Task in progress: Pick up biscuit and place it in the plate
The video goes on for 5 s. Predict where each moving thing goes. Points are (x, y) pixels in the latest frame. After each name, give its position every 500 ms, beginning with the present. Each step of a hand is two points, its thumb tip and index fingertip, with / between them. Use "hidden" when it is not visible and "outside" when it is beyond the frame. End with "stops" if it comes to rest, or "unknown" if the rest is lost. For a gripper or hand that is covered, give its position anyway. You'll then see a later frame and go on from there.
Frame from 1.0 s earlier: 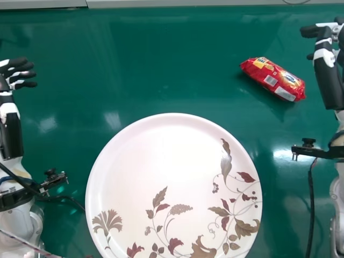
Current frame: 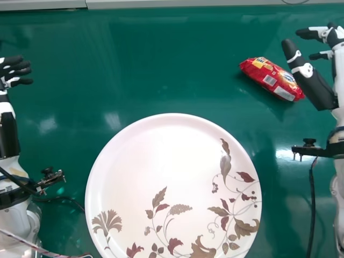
red biscuit packet: (272, 78) (272, 78) (272, 78) (272, 78) (272, 78) (272, 78) (272, 78) (271, 78) (274, 73) (275, 67) (263, 66)
left robot hand: (0, 76)/(22, 58) (0, 77)/(22, 59) (0, 77)/(23, 60) (0, 78)/(23, 61) (0, 78)/(23, 62) (0, 78)/(23, 62) (0, 80)/(22, 64) (0, 83)/(22, 65) (0, 84)/(21, 67) (0, 85)/(19, 68) (0, 87)/(20, 69)
right robot hand: (285, 42)/(297, 33) (267, 61)/(289, 44) (265, 74)/(288, 56) (261, 83)/(282, 66) (259, 82)/(281, 66) (259, 82)/(281, 67) (258, 82)/(279, 66) (256, 82)/(278, 65) (259, 77)/(278, 61) (262, 69)/(277, 54) (248, 65)/(267, 48)

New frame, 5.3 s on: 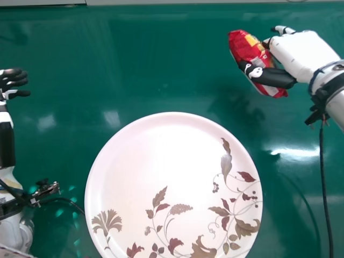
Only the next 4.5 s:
red biscuit packet: (256, 64) (225, 96) (197, 132) (187, 176) (185, 177) (176, 178) stops
left robot hand: (0, 88)/(20, 70) (0, 88)/(20, 71) (0, 89)/(21, 71) (0, 91)/(21, 73) (0, 91)/(21, 73) (0, 91)/(21, 73) (0, 90)/(21, 72) (0, 93)/(19, 75) (0, 101)/(17, 83) (0, 105)/(17, 89)
right robot hand: (240, 63)/(260, 45) (205, 97)/(223, 70) (175, 135)/(191, 102) (165, 180)/(179, 150) (166, 183)/(176, 150) (169, 197)/(164, 149) (177, 190)/(173, 133) (197, 140)/(205, 81) (224, 100)/(241, 51) (243, 82)/(261, 49)

